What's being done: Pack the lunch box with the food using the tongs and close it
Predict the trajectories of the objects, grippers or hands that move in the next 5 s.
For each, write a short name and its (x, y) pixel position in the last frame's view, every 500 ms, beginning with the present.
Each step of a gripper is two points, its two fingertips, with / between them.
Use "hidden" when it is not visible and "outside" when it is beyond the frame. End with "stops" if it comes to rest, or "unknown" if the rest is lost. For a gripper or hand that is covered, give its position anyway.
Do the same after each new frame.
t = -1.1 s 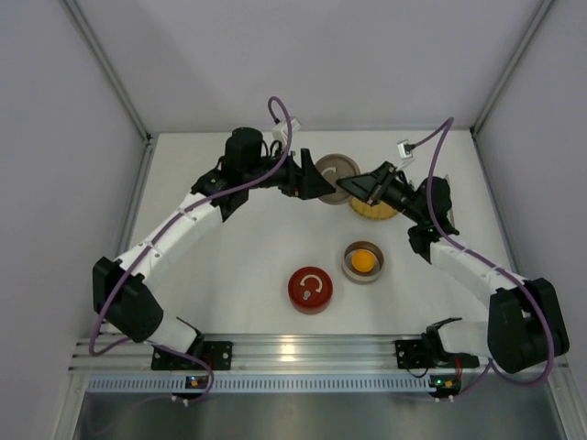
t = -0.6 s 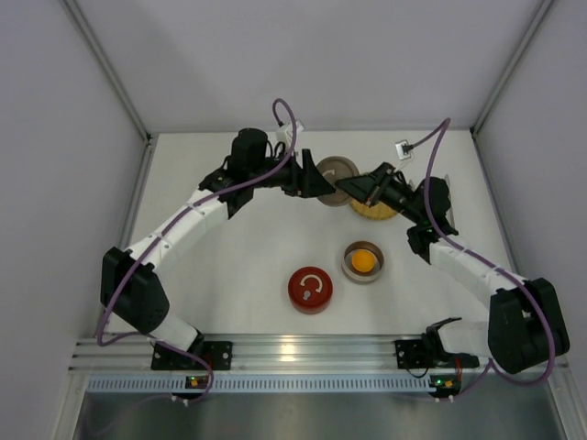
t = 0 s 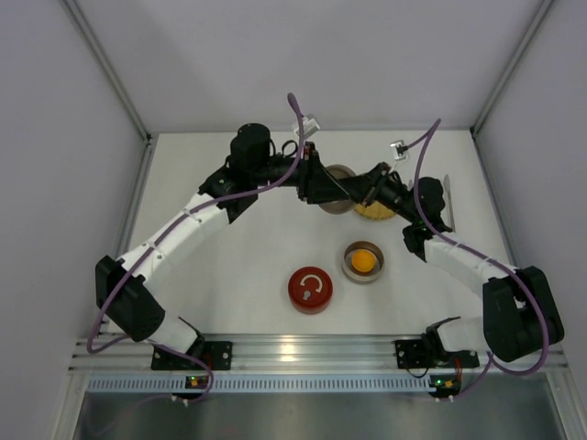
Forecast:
round taupe lid: (337, 189) (339, 180) (340, 178) (341, 177) (340, 179) (335, 186) (336, 208) (352, 251) (357, 263) stops
robot's left gripper: (345, 188)/(348, 194) (325, 175)/(337, 184) (317, 179)/(330, 182) (329, 187)/(340, 190) (331, 182)/(338, 184) (331, 180)/(333, 180) (320, 202)/(321, 204) (348, 247)/(349, 248) (353, 258)/(354, 259) (359, 254)/(360, 256) (358, 256)/(359, 258)
robot's right gripper: (334, 180)/(336, 180) (337, 171)/(339, 170) (339, 167)/(341, 167) (339, 167)/(341, 167) (338, 170)/(340, 169) (334, 172)/(339, 172) (419, 148)/(435, 156) (450, 180)/(470, 189) (452, 178)/(473, 184) (453, 180)/(473, 186) (451, 182)/(470, 189)

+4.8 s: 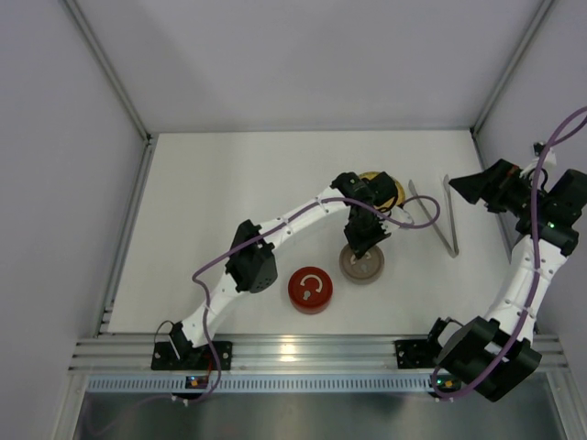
round taupe lid: (360, 261) (363, 260) (364, 259) (365, 260) (358, 265) (350, 274) (350, 290) (348, 301) stops
round taupe steel-lined container: (363, 262) (363, 262) (364, 262) (365, 263) (358, 268) (350, 277) (350, 293) (348, 303) stops
robot's left gripper: (358, 256)/(359, 258) (361, 254)/(361, 256) (362, 251)/(364, 254) (361, 253)/(364, 258) (358, 259)/(358, 259) (347, 271)/(347, 271) (354, 285)/(353, 285) (352, 296)/(350, 298) (354, 294)/(348, 302) (358, 281)/(354, 290) (356, 243)/(356, 268)
robot's right gripper: (452, 180)/(472, 187) (450, 183)/(469, 190) (449, 186)/(467, 193) (449, 187)/(467, 194) (450, 188)/(468, 196) (452, 189)/(470, 197) (457, 190)/(474, 199) (456, 192)/(473, 200) (456, 192)/(473, 199) stops

